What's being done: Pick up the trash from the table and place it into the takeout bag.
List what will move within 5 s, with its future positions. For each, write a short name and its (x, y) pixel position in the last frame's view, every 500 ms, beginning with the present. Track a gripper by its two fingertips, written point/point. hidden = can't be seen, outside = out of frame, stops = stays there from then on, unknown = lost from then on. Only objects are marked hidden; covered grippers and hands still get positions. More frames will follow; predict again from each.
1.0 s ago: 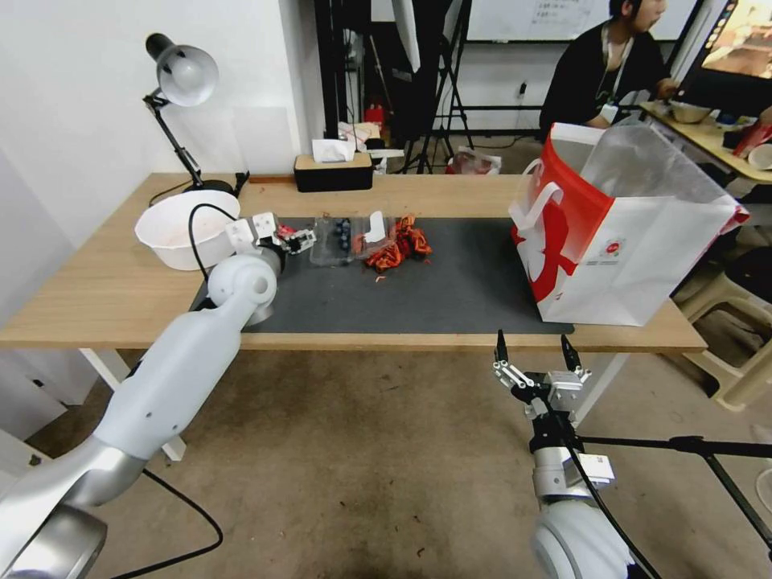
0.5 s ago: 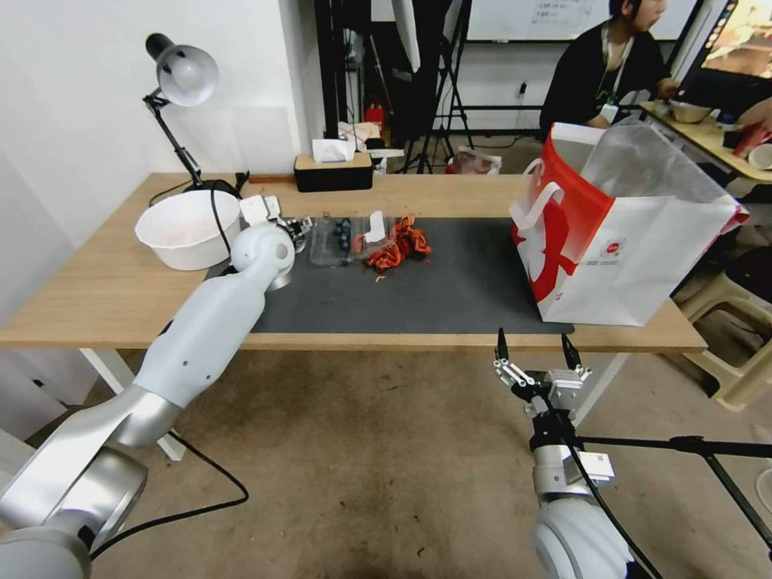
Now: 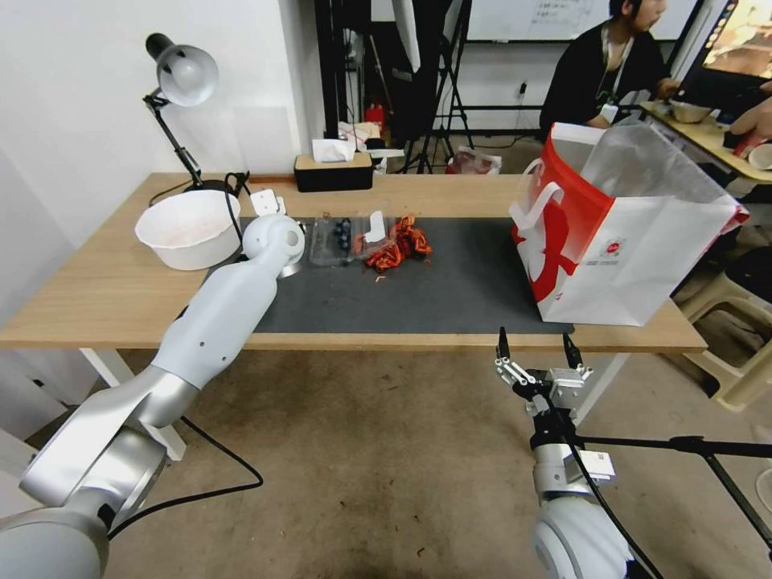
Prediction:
crushed red soda can: hidden hidden (304, 179) (364, 142) (466, 137) (568, 132) (649, 128) hidden hidden hidden hidden
robot's left gripper: (277, 235)/(297, 228) (278, 232)/(288, 229) (299, 197)/(303, 197) (365, 144)/(369, 145) (479, 116)/(484, 118) (572, 113)/(577, 115) (625, 153)/(630, 156) (609, 147)/(638, 163) (502, 105)/(556, 120) (404, 141)/(450, 151) (323, 179)/(366, 186)

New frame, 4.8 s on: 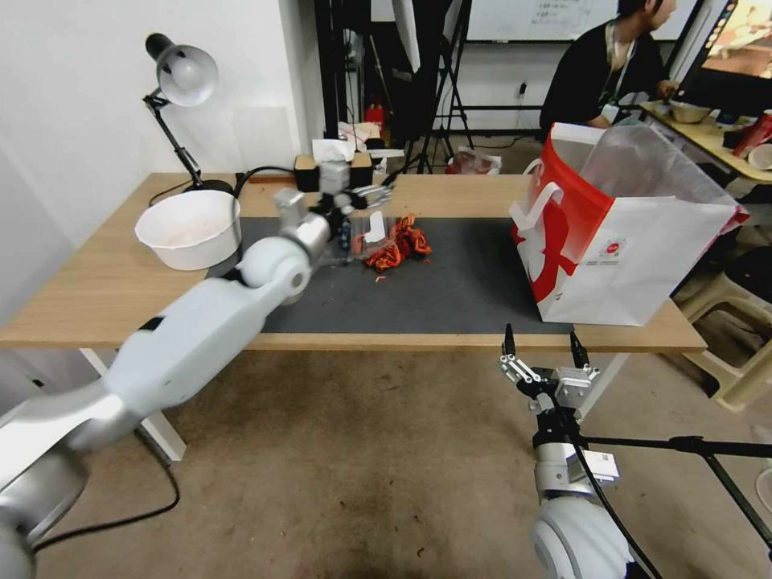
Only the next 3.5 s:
robot's left gripper: (349, 164)/(393, 173) (295, 205)/(338, 211) (261, 231)/(308, 238) (227, 261)/(278, 265) (200, 279)/(254, 281) (187, 294)/(243, 296) (190, 310)/(244, 313) (190, 312)/(245, 315)

